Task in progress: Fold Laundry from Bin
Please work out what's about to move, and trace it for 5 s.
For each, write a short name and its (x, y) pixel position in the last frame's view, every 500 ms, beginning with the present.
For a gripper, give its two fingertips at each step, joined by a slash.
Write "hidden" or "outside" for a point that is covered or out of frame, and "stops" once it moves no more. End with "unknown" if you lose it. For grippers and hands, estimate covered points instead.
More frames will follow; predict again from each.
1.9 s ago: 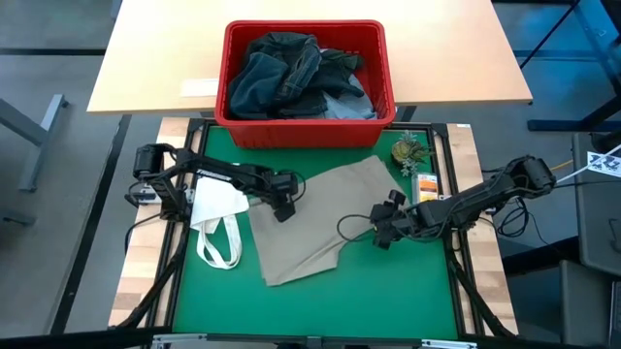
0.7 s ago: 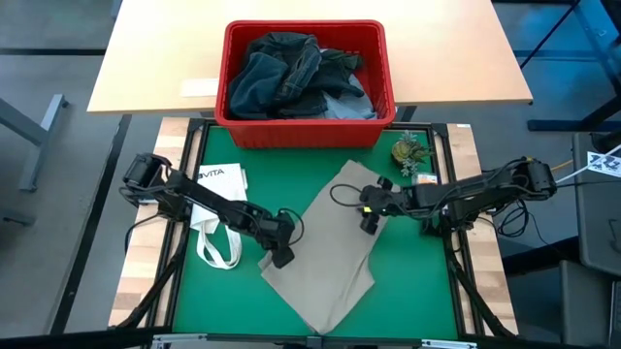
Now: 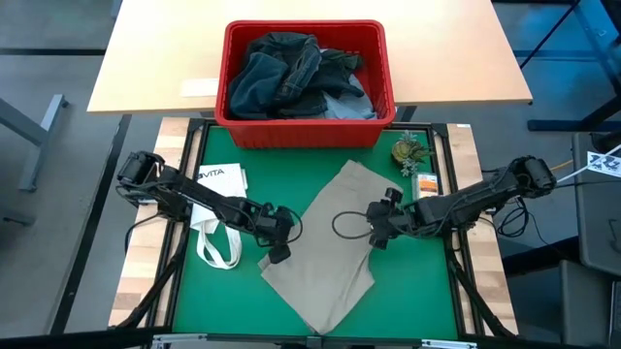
left gripper: (275, 243)/(269, 255) (276, 244)/(273, 248) (276, 246)/(274, 250) (283, 252)/(281, 256) (285, 250)/(281, 259) (287, 250)/(284, 257) (288, 246)/(285, 251) (287, 246)/(284, 250) (289, 258)/(287, 261) stops
right gripper: (371, 225)/(373, 234) (374, 231)/(375, 235) (371, 226)/(372, 229) (367, 204)/(368, 207) (350, 212)/(350, 225) (361, 257)/(365, 271) (364, 260)/(366, 275) (362, 239)/(364, 253) (353, 230)/(355, 239) (346, 229)/(349, 239) (358, 257)/(363, 269)

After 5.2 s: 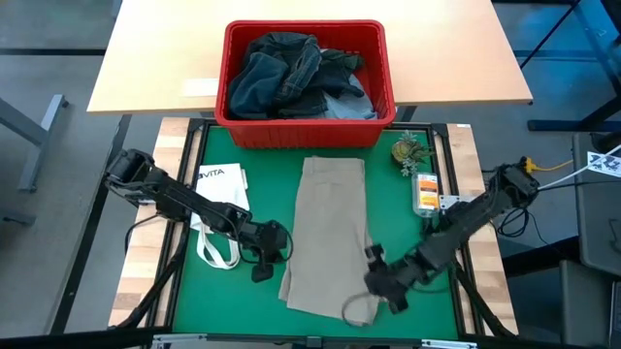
left gripper: (288, 255)/(285, 262) (287, 257)/(283, 267) (287, 257)/(283, 267) (288, 257)/(283, 268) (288, 258)/(283, 270) (288, 258)/(282, 272) (288, 261)/(279, 276) (287, 265)/(275, 281) (288, 267)/(276, 283) (288, 272)/(278, 284) (291, 274)/(284, 282)
right gripper: (368, 275)/(373, 288) (376, 307)/(385, 320) (369, 311)/(378, 323) (362, 310)/(371, 321) (355, 310)/(363, 320) (351, 312)/(355, 317) stops

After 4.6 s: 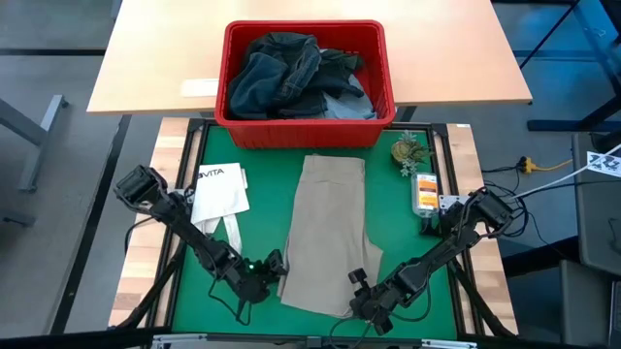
beige trousers: (330, 240) (330, 240) (330, 240) (332, 242) (330, 246) (329, 248) (329, 249) (330, 225) (331, 204) (335, 196) (343, 192)
left gripper: (288, 272)/(278, 284) (291, 275)/(285, 282) (292, 277)/(289, 280) (290, 277)/(288, 280) (288, 276)/(286, 279) (289, 270)/(287, 273) (293, 261)/(291, 264) (298, 218)/(296, 221) (302, 177)/(301, 180) (307, 162)/(306, 165) (313, 157)/(312, 161)
right gripper: (350, 313)/(352, 316) (350, 313)/(352, 316) (350, 313)/(352, 316) (349, 314)/(350, 317) (347, 317)/(349, 320) (349, 312)/(351, 315) (352, 303)/(354, 306) (345, 247)/(346, 250) (340, 199)/(341, 202) (351, 187)/(352, 189) (366, 177)/(367, 180)

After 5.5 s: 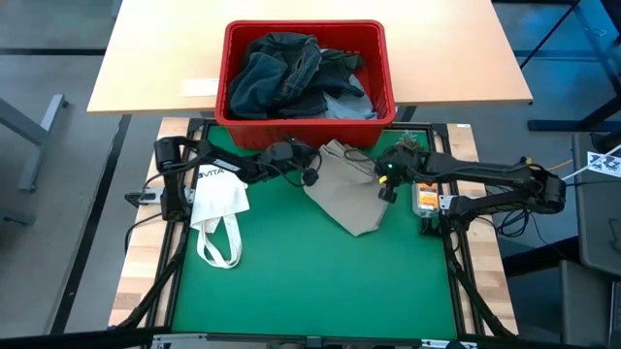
beige trousers: (348, 188) (349, 187) (350, 186) (351, 186) (351, 186) (352, 186) (351, 188) (355, 205) (355, 212) stops
left gripper: (320, 151)/(319, 155) (320, 150)/(319, 160) (319, 149)/(318, 164) (319, 159)/(318, 174) (319, 171)/(317, 185) (319, 183)/(316, 196) (318, 193)/(316, 200) (317, 207)/(316, 211) (319, 191)/(318, 195) (321, 173)/(320, 176) (323, 174)/(322, 176)
right gripper: (375, 167)/(376, 171) (376, 163)/(377, 171) (377, 159)/(378, 172) (373, 175)/(374, 188) (368, 197)/(369, 209) (362, 219)/(364, 230) (360, 234)/(362, 239) (364, 252)/(366, 256) (360, 228)/(362, 236) (353, 194)/(355, 206) (344, 172)/(347, 182)

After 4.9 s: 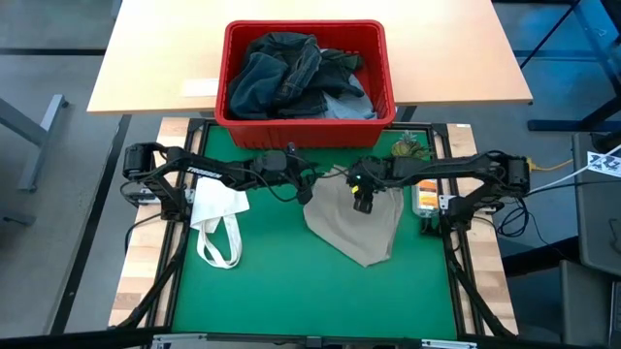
beige trousers: (353, 214) (353, 214) (353, 214) (353, 214) (353, 214) (353, 214) (353, 214) (353, 213) (354, 208) (355, 203) (356, 201)
left gripper: (323, 174)/(322, 176) (323, 174)/(322, 176) (323, 174)/(322, 176) (323, 174)/(322, 176) (323, 174)/(322, 176) (323, 174)/(322, 177) (324, 174)/(322, 177) (324, 176)/(322, 180) (325, 184)/(323, 191) (325, 193)/(324, 202) (324, 198)/(323, 209)
right gripper: (344, 174)/(347, 183) (346, 169)/(349, 178) (348, 168)/(352, 176) (347, 168)/(351, 176) (346, 168)/(349, 174) (346, 169)/(349, 173) (347, 169)/(350, 173) (348, 168)/(350, 171) (348, 162)/(350, 166) stops

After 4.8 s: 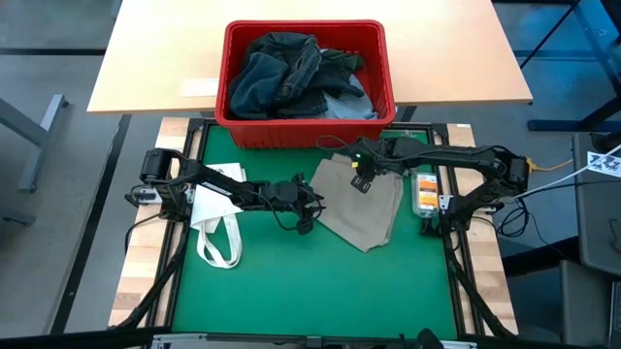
left gripper: (325, 197)/(325, 207) (322, 200)/(321, 211) (321, 202)/(321, 212) (325, 190)/(325, 201) (326, 179)/(327, 189) (323, 177)/(325, 187) (319, 174)/(319, 184) (307, 145)/(307, 157) (301, 90)/(304, 102) (303, 77)/(309, 89) (302, 77)/(309, 89)
right gripper: (348, 154)/(350, 158) (355, 166)/(358, 173) (361, 166)/(364, 173) (367, 169)/(369, 177) (374, 199)/(377, 207) (382, 226)/(385, 233) (382, 232)/(384, 239) (362, 225)/(363, 237) (352, 204)/(352, 218) (360, 165)/(358, 178) (366, 133)/(364, 146)

